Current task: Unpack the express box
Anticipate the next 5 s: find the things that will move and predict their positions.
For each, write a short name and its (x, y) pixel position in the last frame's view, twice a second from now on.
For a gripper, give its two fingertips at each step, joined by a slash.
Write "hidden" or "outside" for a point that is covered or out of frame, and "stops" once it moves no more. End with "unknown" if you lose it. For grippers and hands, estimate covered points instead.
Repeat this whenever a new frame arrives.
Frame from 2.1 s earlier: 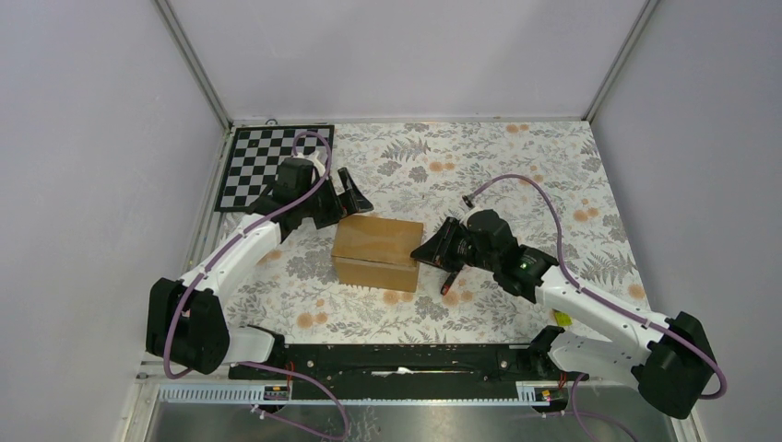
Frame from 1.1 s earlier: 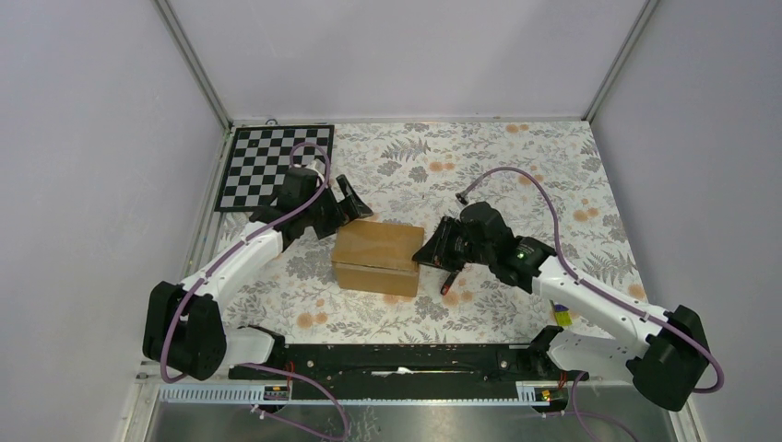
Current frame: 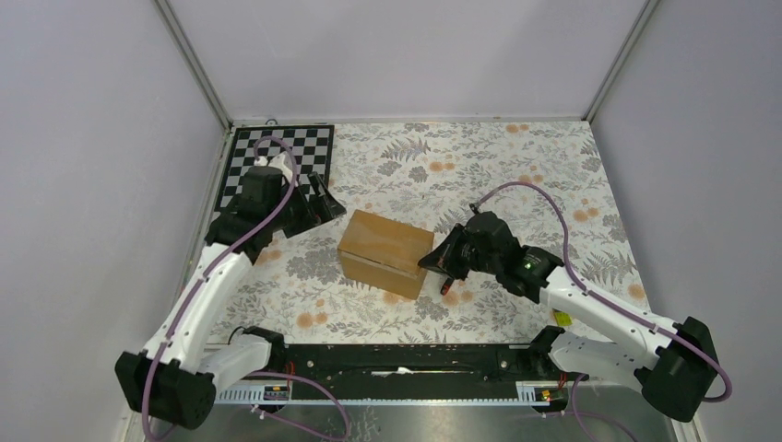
robot's left gripper: (315, 221)/(344, 208) (337, 256)/(356, 240) (353, 264)/(364, 250) (357, 261)/(364, 250) (355, 261)/(364, 252) (343, 246)/(358, 237) (339, 242)/(354, 234) (344, 255)/(356, 245) (350, 254)/(357, 247) (352, 253)/(355, 251) (350, 256)/(353, 253)
robot's right gripper: (420, 262)/(420, 262) (419, 258)/(419, 258) (420, 256)/(420, 256) (422, 258)/(422, 258) (424, 255)/(424, 256) (397, 231)/(428, 224) (388, 249)/(418, 228) (380, 254)/(411, 233) (379, 252)/(412, 233) (375, 249)/(406, 227) (362, 252)/(390, 226)

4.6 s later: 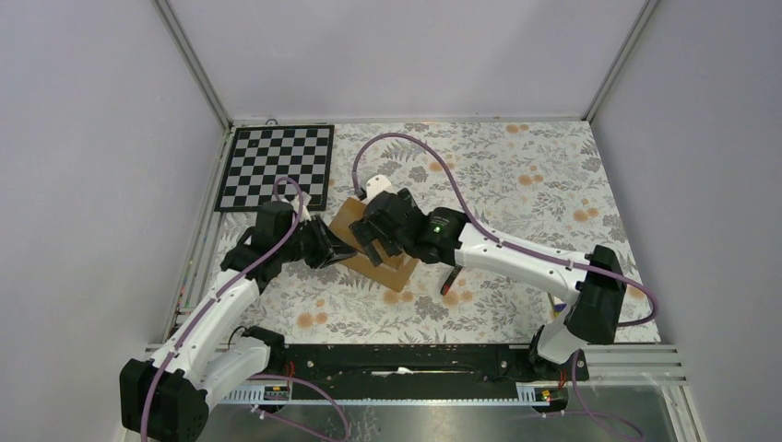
robot's right gripper: (372, 248)/(404, 225) (362, 252)/(390, 226) (361, 244)/(389, 218) (360, 246)/(386, 218) (360, 247)/(387, 220) (360, 246)/(388, 220) (360, 232)/(389, 207) (353, 240)/(379, 213) stops

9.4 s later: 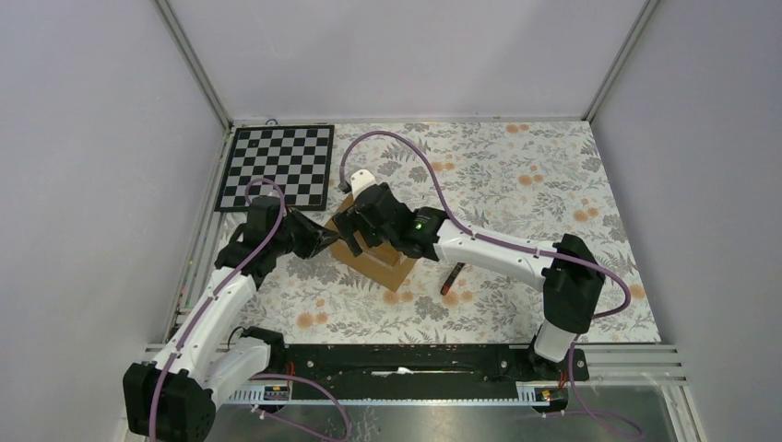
robot's right gripper: (350, 239)/(379, 218) (352, 244)/(380, 218) (355, 242)/(378, 217) (367, 232)/(367, 232) (366, 230)/(366, 230) (371, 222)/(371, 222) (392, 195)/(392, 195) (417, 213)/(431, 208) (411, 238)/(434, 231) (404, 210)/(437, 201) (375, 228)/(410, 210)

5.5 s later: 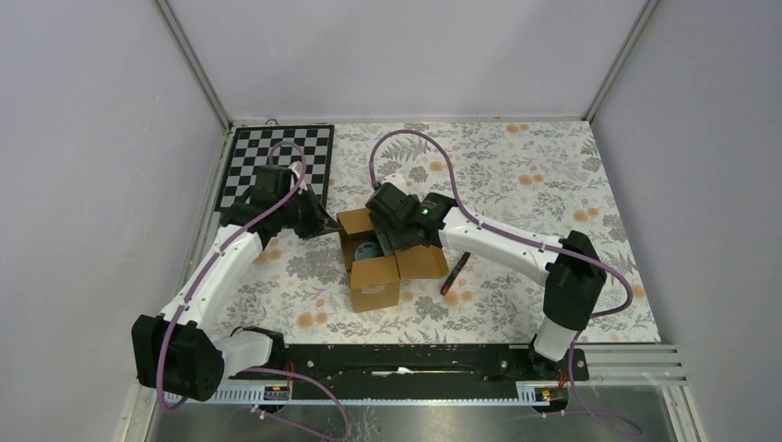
brown cardboard box: (376, 258) (375, 255) (398, 225) (437, 185) (436, 177) (429, 171) (415, 169) (417, 170) (424, 170) (431, 169) (442, 163)
robot's left gripper: (339, 226)/(339, 226) (341, 222)/(344, 220) (337, 199)/(357, 184) (347, 222)/(364, 205) (374, 227)/(385, 211) (389, 219)/(397, 202) (398, 201)/(401, 195) (405, 201)/(405, 200) (397, 177)/(398, 177) (402, 166)/(403, 167) (417, 183)/(418, 183)
robot's right gripper: (389, 246)/(413, 235) (394, 241)/(394, 241) (418, 210)/(418, 210) (444, 177)/(444, 177) (429, 159)/(429, 159) (429, 171)/(429, 171) (406, 167)/(406, 167) (390, 193)/(424, 170) (480, 156)/(515, 167) (442, 160)/(464, 179) (434, 149)/(459, 159)

